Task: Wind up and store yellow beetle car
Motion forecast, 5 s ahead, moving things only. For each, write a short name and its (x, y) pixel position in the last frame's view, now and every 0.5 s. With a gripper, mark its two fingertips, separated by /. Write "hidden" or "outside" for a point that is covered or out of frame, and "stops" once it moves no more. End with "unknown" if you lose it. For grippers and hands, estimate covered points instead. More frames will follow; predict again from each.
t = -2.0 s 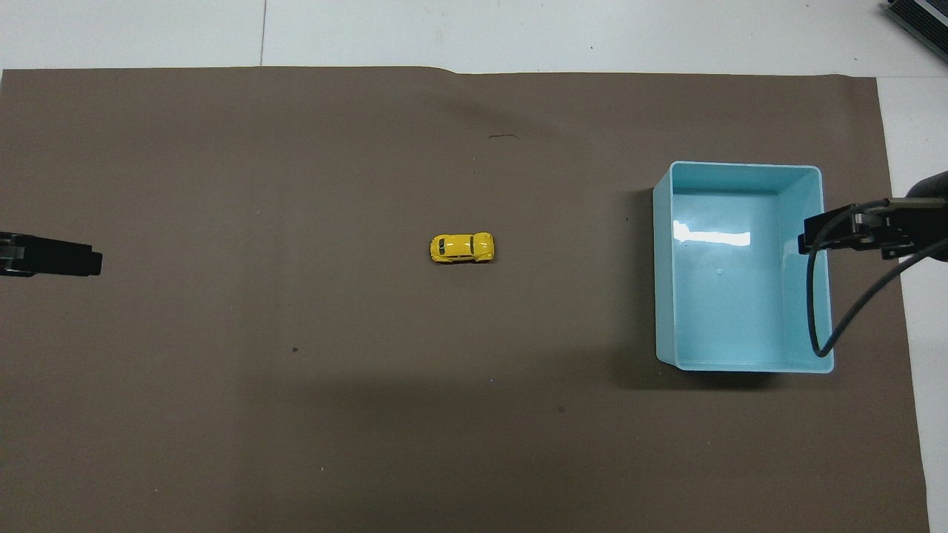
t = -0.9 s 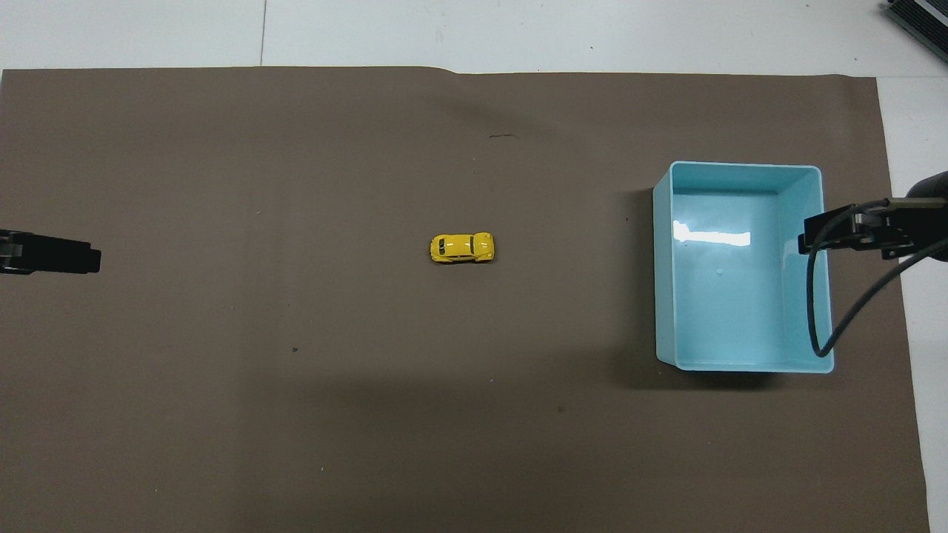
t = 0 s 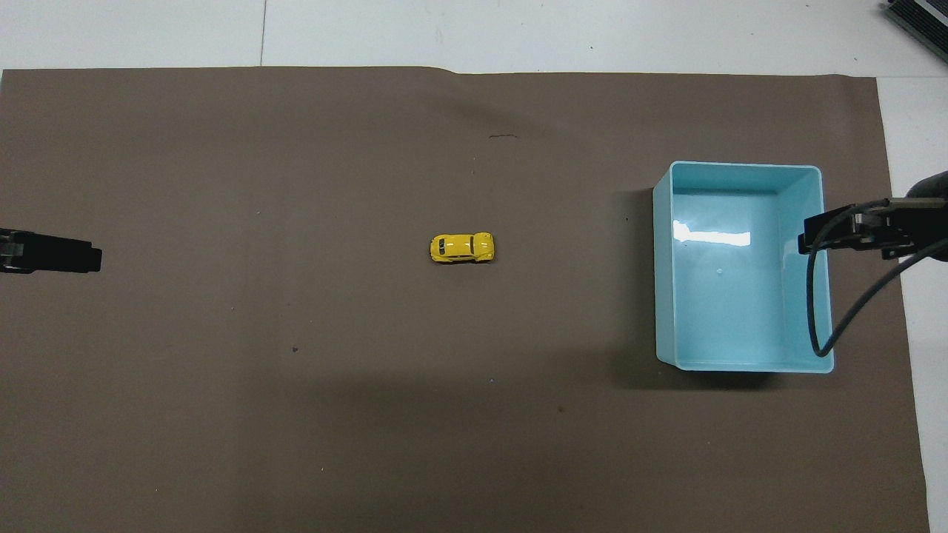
robot's left gripper: (94, 257)/(3, 252) (95, 255)/(3, 249) (102, 248)/(11, 243) (119, 230)/(32, 245) (168, 212)/(95, 251) (191, 197)/(132, 252) (245, 186)/(217, 256) (312, 182)/(314, 249) (393, 205)/(404, 264) (435, 216)/(445, 269) (456, 211)/(467, 261)

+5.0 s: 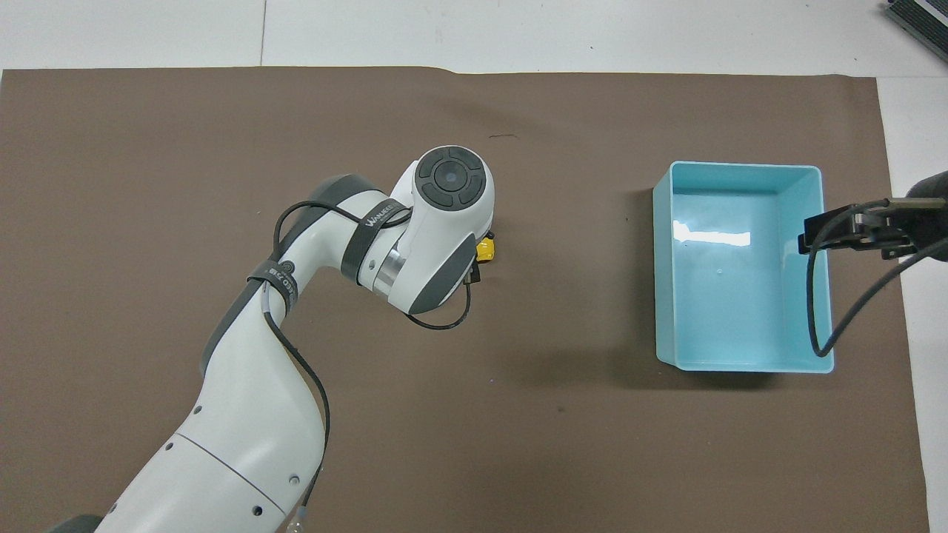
yellow beetle toy car: (462, 247) (462, 247) (462, 247) (459, 247) (428, 248) (400, 248) (384, 244) (427, 242) (554, 243) (618, 241) (618, 241)
robot's left gripper: (456, 211)/(467, 261) (454, 220)/(465, 269) (455, 229)/(462, 262) (455, 234)/(459, 257) (422, 233)/(425, 257) (387, 231)/(389, 255) (378, 228)/(380, 253) (360, 194)/(365, 248) (353, 175)/(359, 232) (331, 147)/(325, 207) (286, 137)/(246, 189)

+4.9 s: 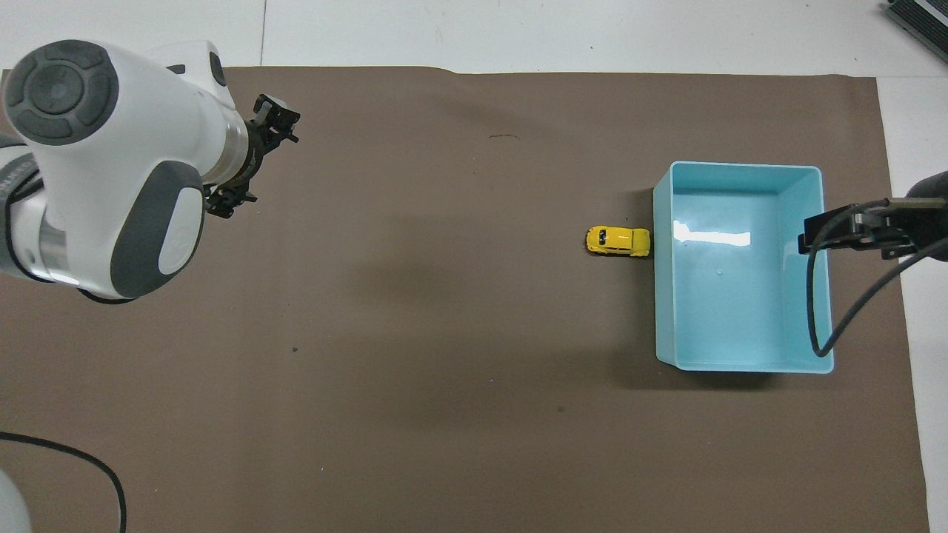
robot's left gripper: (292, 134)/(258, 190) (250, 172)/(184, 197) (170, 198)/(94, 196) (120, 219)/(33, 210) (87, 251)/outside (89, 252)/outside (84, 258)/outside (71, 257)/outside stops
robot's right gripper: (884, 249)/(805, 244) (884, 249)/(805, 244) (885, 249)/(806, 244) (862, 241)/(784, 238) (811, 258)/(734, 240) (785, 273)/(716, 231) (729, 283)/(679, 225) (682, 274)/(646, 215) (651, 264)/(634, 204) (629, 266)/(621, 209) (619, 268)/(612, 215)

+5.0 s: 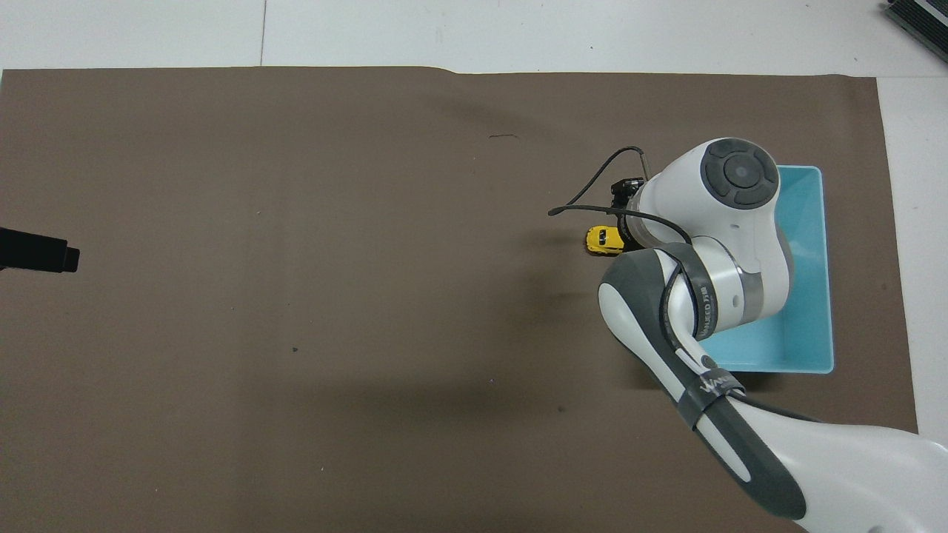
yellow beetle toy car: (618, 241) (618, 241) (618, 241) (618, 244) (616, 247) (615, 243) (620, 235) (630, 238) (648, 247) (695, 261) (763, 257)
robot's right gripper: (619, 268)/(612, 215) (621, 274)/(615, 223) (623, 277)/(618, 227) (619, 257)/(617, 232) (616, 257)/(613, 233) (618, 249)/(615, 223) (619, 245)/(614, 218) (642, 251)/(627, 226) (672, 260)/(648, 240) (739, 260)/(709, 253) (806, 256)/(776, 255)

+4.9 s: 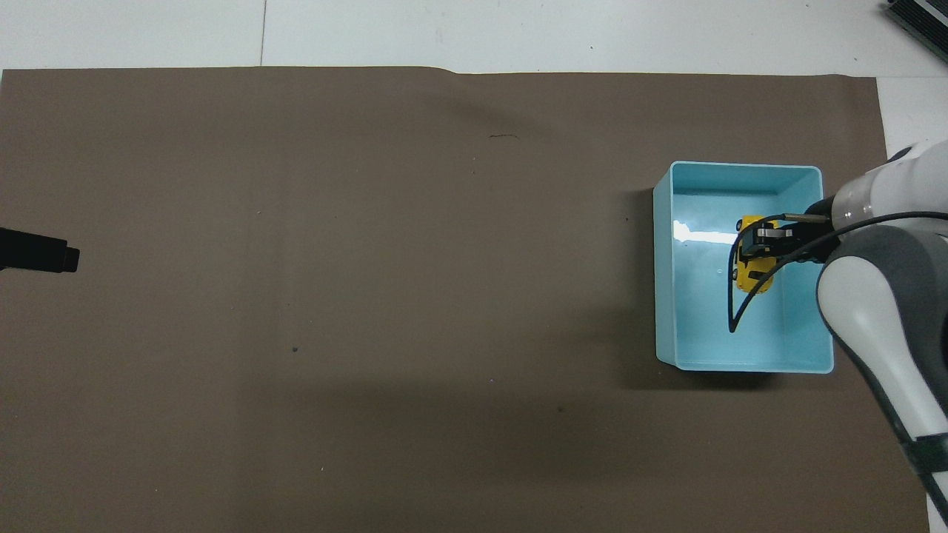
yellow beetle toy car: (757, 255) (780, 264) (776, 273) (752, 279) (735, 280) (727, 283) stops
robot's right gripper: (790, 256)/(760, 254) (815, 261)/(786, 261) (794, 273)/(766, 273) (766, 279)/(741, 280) (749, 280)/(726, 281) (738, 283)/(716, 283) (752, 270)/(705, 273) (771, 240)/(720, 246) (778, 235)/(718, 235) (812, 243)/(745, 242) (865, 254)/(788, 253)

